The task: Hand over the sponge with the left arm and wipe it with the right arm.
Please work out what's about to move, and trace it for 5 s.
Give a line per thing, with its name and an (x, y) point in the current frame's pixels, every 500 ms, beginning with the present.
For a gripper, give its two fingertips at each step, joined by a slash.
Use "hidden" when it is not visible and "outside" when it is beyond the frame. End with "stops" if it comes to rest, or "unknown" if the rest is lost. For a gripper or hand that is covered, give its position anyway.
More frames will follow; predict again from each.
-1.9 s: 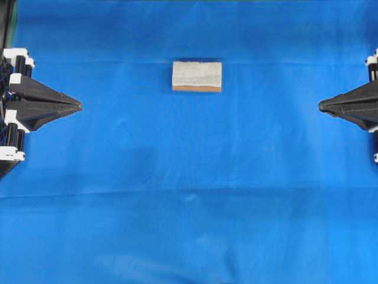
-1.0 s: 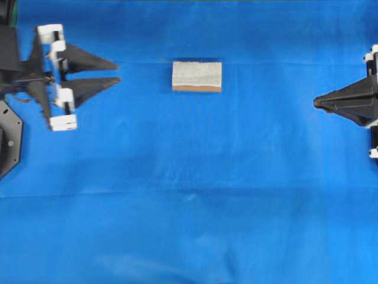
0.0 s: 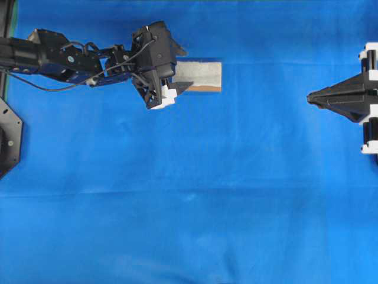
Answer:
grey and orange sponge: (197, 76) (197, 76) (196, 76) (198, 82) (203, 106) (203, 111) (203, 115) stops
robot's left gripper: (188, 51)/(196, 89) (184, 54)/(192, 90) (187, 65)/(191, 82) (192, 69)/(195, 87) (195, 99)/(198, 119) (195, 105)/(198, 125) (195, 105)/(198, 125) (195, 104)/(198, 124) (194, 105)/(197, 123) (194, 107)/(195, 121) (199, 110)/(199, 123)
robot's right gripper: (313, 106)/(313, 93) (309, 100)/(309, 87) (309, 100)/(309, 87) (308, 100)/(308, 87) (307, 101)/(307, 88) (295, 103)/(296, 90) (250, 128)/(251, 83) (212, 132)/(214, 87) (205, 135)/(208, 94) (204, 128)/(206, 104) (207, 125)/(208, 108)

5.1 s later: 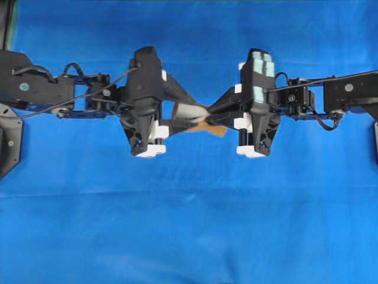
grey and orange sponge: (201, 117) (205, 116) (206, 124) (206, 124) (209, 102) (207, 104) (204, 136) (207, 144) (214, 92) (208, 104) (205, 176)
robot's left gripper: (199, 106)/(200, 129) (156, 90)/(156, 133) (103, 81)/(100, 126) (86, 80)/(83, 126) (86, 81)/(83, 126) (87, 81)/(84, 126) (87, 81)/(84, 126) (87, 81)/(84, 127) (87, 81)/(84, 126) (87, 82)/(84, 127) (90, 83)/(87, 128)
robot's right gripper: (208, 125)/(209, 108) (212, 125)/(213, 107) (211, 136)/(212, 120) (211, 143)/(212, 128) (215, 106)/(218, 92) (216, 107)/(218, 93) (212, 175)/(212, 160) (214, 161)/(214, 147) (221, 98)/(224, 84) (215, 123)/(218, 109) (215, 194)/(213, 179)

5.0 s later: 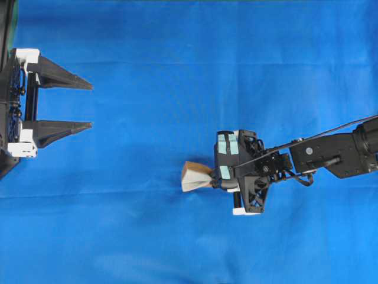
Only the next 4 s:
grey and orange sponge: (205, 176) (207, 144) (208, 124) (207, 124) (207, 125) (206, 127) stops
robot's left gripper: (90, 83)/(87, 128) (90, 84)/(87, 128) (90, 83)/(87, 128) (90, 84)/(87, 128) (90, 83)/(87, 128) (90, 84)/(87, 128) (90, 84)/(87, 128) (90, 84)/(87, 128) (71, 81)/(67, 126)
robot's right gripper: (215, 194)/(213, 179) (214, 153)/(215, 139) (215, 127)/(216, 113) (213, 127)/(215, 113) (213, 141)/(217, 106) (212, 145)/(216, 108) (225, 134)/(229, 92) (225, 134)/(229, 90) (256, 125)/(259, 78)

